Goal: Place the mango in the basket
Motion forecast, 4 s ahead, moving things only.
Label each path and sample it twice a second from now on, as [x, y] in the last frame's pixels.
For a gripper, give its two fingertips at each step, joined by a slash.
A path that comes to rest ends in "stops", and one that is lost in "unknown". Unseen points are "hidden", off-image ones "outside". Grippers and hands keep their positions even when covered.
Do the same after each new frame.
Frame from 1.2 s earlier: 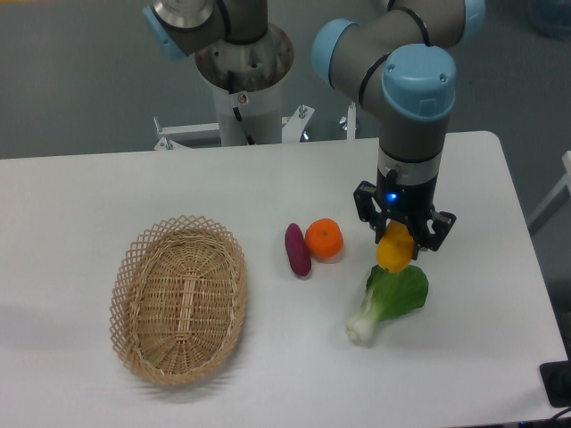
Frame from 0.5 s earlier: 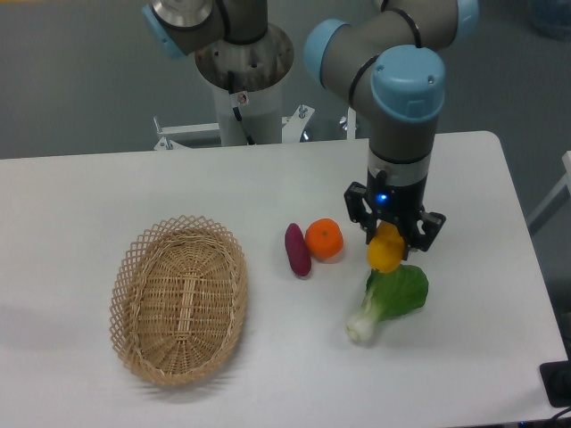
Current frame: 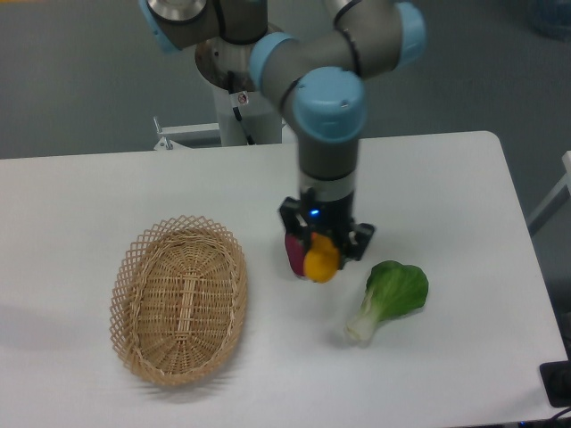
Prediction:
yellow mango: [327, 246] [236, 272] [187, 292] [170, 289] [172, 293] [173, 297] stops
gripper: [341, 263]/[313, 253] [251, 286]/[223, 279] [196, 310]/[169, 303] [180, 309]/[153, 300] [188, 314]/[142, 299] [230, 320]/[179, 310] [314, 302]/[257, 296] [377, 267]/[319, 253] [412, 239]/[357, 218]

